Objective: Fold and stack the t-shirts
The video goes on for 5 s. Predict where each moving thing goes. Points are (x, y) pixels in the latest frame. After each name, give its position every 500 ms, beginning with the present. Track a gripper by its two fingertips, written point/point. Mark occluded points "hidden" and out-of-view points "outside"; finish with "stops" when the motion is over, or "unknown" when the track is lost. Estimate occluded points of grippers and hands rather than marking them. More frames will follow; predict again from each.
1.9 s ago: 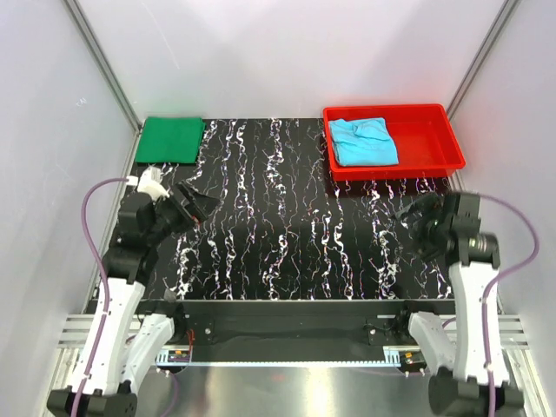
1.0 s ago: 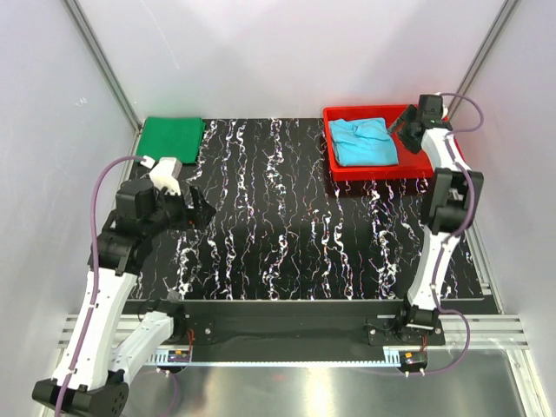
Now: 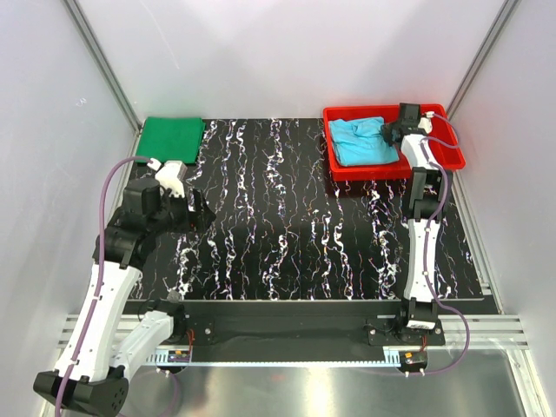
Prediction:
turquoise t-shirt: (362, 142) (373, 114) (372, 62) (262, 147) (266, 191) (269, 209) (269, 209) (269, 209) (269, 209) (267, 211) (266, 218)
robot's left gripper: (189, 213)/(215, 215) (189, 213)/(214, 214) (185, 213)/(207, 211) (158, 229)/(179, 223) (176, 227)/(193, 221) (205, 233)/(224, 225) (196, 220)/(211, 213) (195, 212)/(206, 207) (205, 207)/(205, 207) (197, 192)/(197, 192) (191, 216)/(191, 216)
robot's right gripper: (381, 132)/(381, 132) (398, 71)/(398, 71) outside (276, 40)/(276, 40) (352, 166)/(355, 168) (329, 203)/(347, 210) (278, 184)/(295, 190) (272, 204)/(285, 206) (278, 205)/(284, 206) (292, 200)/(292, 200) (343, 211)/(343, 211)

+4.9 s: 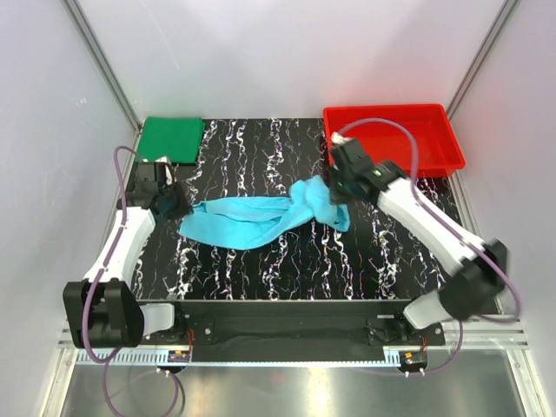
turquoise t-shirt: (265, 215) (277, 238) (282, 248) (282, 248) (282, 248) (282, 248) (282, 248) (282, 247) (282, 247) (282, 242) (280, 184)
robot's left gripper: (191, 211)/(191, 211) (180, 241)/(196, 232) (187, 238)/(198, 232) (192, 239)/(203, 233) (194, 240)/(204, 233) (195, 240)/(205, 233) (190, 243)/(199, 237) (185, 250)/(192, 246) (187, 251)/(191, 248) (184, 243)/(184, 243) (149, 172)/(149, 172)
robot's right gripper: (333, 200)/(333, 200) (350, 230)/(371, 234) (328, 215)/(332, 215) (328, 211)/(337, 210) (324, 211)/(335, 210) (326, 215)/(333, 214) (338, 210)/(338, 210) (345, 202)/(345, 202) (347, 204)/(347, 204) (354, 199)/(354, 199) (401, 113)/(401, 113)

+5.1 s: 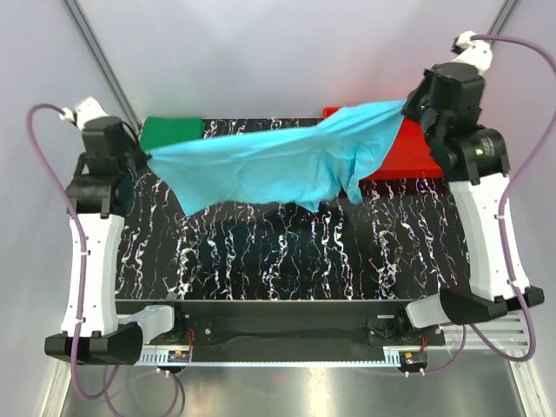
turquoise t-shirt: (280, 162) (279, 154) (280, 140) (275, 125) (268, 121) (265, 140) (248, 203) (264, 250) (259, 230) (246, 206) (237, 186)
robot's left gripper: (134, 150)/(134, 150) (117, 102)/(117, 102) (106, 46)/(106, 46) (90, 29)/(90, 29) (93, 26)/(93, 26) (97, 63)/(97, 63) outside (125, 168)/(125, 168) (139, 201)/(139, 201) (142, 181)/(142, 181) (100, 92)/(100, 92)
robot's right gripper: (414, 94)/(414, 94) (427, 82)/(427, 82) (427, 16)/(427, 16) outside outside (403, 12)/(403, 12) (496, 102)/(496, 102) (323, 89)/(323, 89) (290, 116)/(290, 116) (292, 105)/(292, 105) (328, 47)/(328, 47)

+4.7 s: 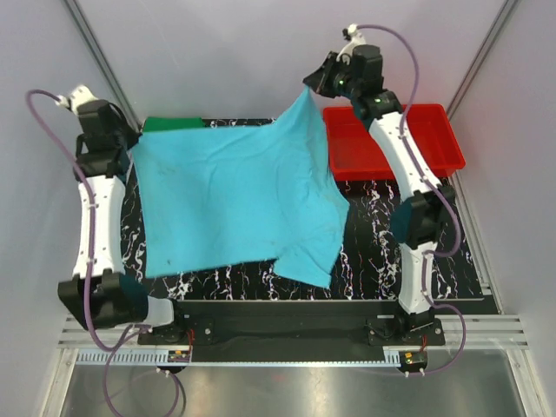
turquoise t-shirt: (240, 195) (234, 178) (236, 182) (256, 232) (246, 219) (238, 207) (238, 212) (237, 216) stops
robot's left gripper: (128, 131)/(128, 131) (68, 82)/(68, 82) outside (118, 163)/(118, 163) (131, 179)/(131, 179) (132, 182)/(132, 182) (129, 196)/(129, 196) (124, 219)/(141, 210) (143, 246)/(155, 232) (152, 274)/(164, 256) (152, 275)/(157, 265)
robot's right gripper: (305, 81)/(305, 81) (369, 35)/(369, 35) (395, 44)/(395, 44) (303, 89)/(303, 89) (290, 113)/(290, 113) (291, 124)/(291, 124) (300, 138)/(300, 138) (307, 170)/(315, 174) (309, 214)/(320, 216) (313, 247)/(326, 250) (318, 244)/(329, 247)

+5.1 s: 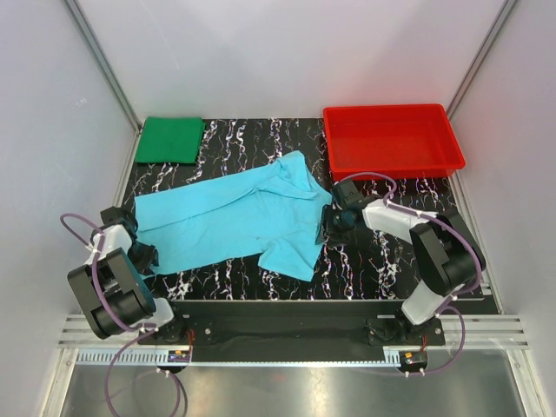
turquoise t-shirt: (235, 217) (235, 219) (257, 237) stops
robot's left gripper: (152, 274)/(156, 267) (154, 270)/(154, 270) (155, 271)/(159, 262) (140, 262)/(149, 245) (156, 239)/(162, 231) (152, 237)/(157, 230) (154, 240)/(158, 234) (156, 239)/(156, 239) (153, 234)/(153, 234) stops
robot's right gripper: (317, 242)/(328, 245) (325, 239)/(325, 239) (349, 265)/(349, 265) (332, 221)/(347, 223) (329, 205)/(336, 205) (325, 205)/(331, 206) (327, 204)/(333, 205) (325, 200)/(334, 201) (330, 209)/(338, 210) (334, 222)/(343, 223) (336, 220)/(336, 220)

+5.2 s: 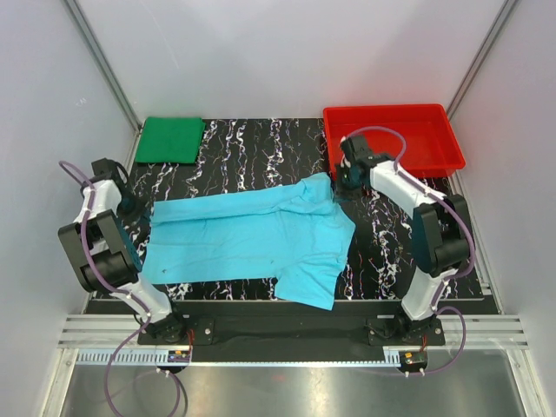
turquoise t-shirt: (256, 239) (255, 229) (253, 223) (252, 219) (253, 226) (254, 236) stops
robot's left gripper: (147, 221)/(147, 221) (141, 194)/(141, 194) (139, 177)/(139, 177) (141, 170)/(141, 170) (142, 179)/(142, 179) (147, 204)/(147, 204) (151, 219)/(151, 219) (151, 224)/(151, 224) (144, 232)/(151, 226) (159, 195)/(160, 194) (157, 211)/(160, 208)
robot's right gripper: (336, 200)/(336, 200) (323, 136)/(323, 136) (320, 123)/(320, 123) (319, 119)/(319, 119) (327, 151)/(327, 151) (334, 185)/(334, 185) (334, 200)/(334, 200) (334, 204)/(334, 204) (334, 209)/(337, 210) (320, 188)/(331, 189) (308, 169)/(319, 171)

